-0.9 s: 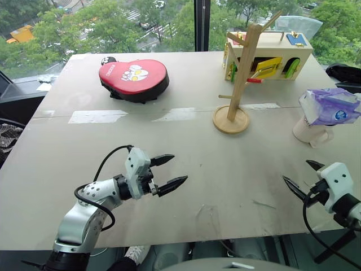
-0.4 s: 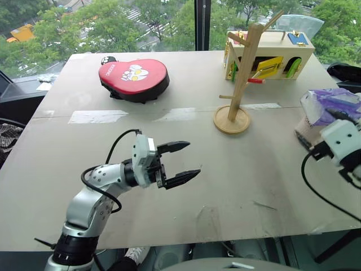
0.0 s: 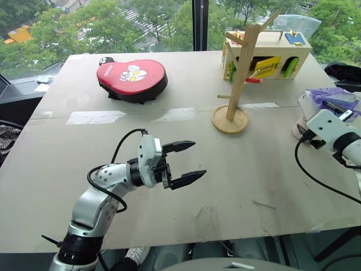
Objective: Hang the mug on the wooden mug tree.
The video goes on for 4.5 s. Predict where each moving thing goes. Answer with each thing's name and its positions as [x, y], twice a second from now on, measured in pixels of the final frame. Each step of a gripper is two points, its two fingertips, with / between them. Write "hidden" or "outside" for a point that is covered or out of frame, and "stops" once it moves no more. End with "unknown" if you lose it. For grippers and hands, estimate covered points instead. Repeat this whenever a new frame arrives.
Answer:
purple tissue pack: [331, 106] [332, 103] hidden [356, 165] [351, 170] hidden hidden [351, 170] stops
pale pink mug: [313, 125] [313, 125] [313, 125] [313, 125] [313, 125] [313, 125] [315, 124] [308, 120] [288, 108] [270, 98]
left gripper: [196, 143]/[206, 171] [193, 146]/[205, 174] [195, 144]/[206, 172] [197, 142]/[208, 170] [200, 142]/[209, 171] [204, 145]/[212, 174] [200, 145]/[211, 174] [200, 143]/[211, 172] [187, 142]/[199, 168] [178, 141]/[192, 165]
right gripper: [297, 124]/[323, 102] [311, 119]/[329, 107] outside [336, 173]/[354, 161] [317, 165]/[349, 155] [314, 148]/[345, 141] [318, 135]/[336, 134] [317, 126]/[324, 125] [300, 113]/[304, 110] [284, 102]/[287, 97]

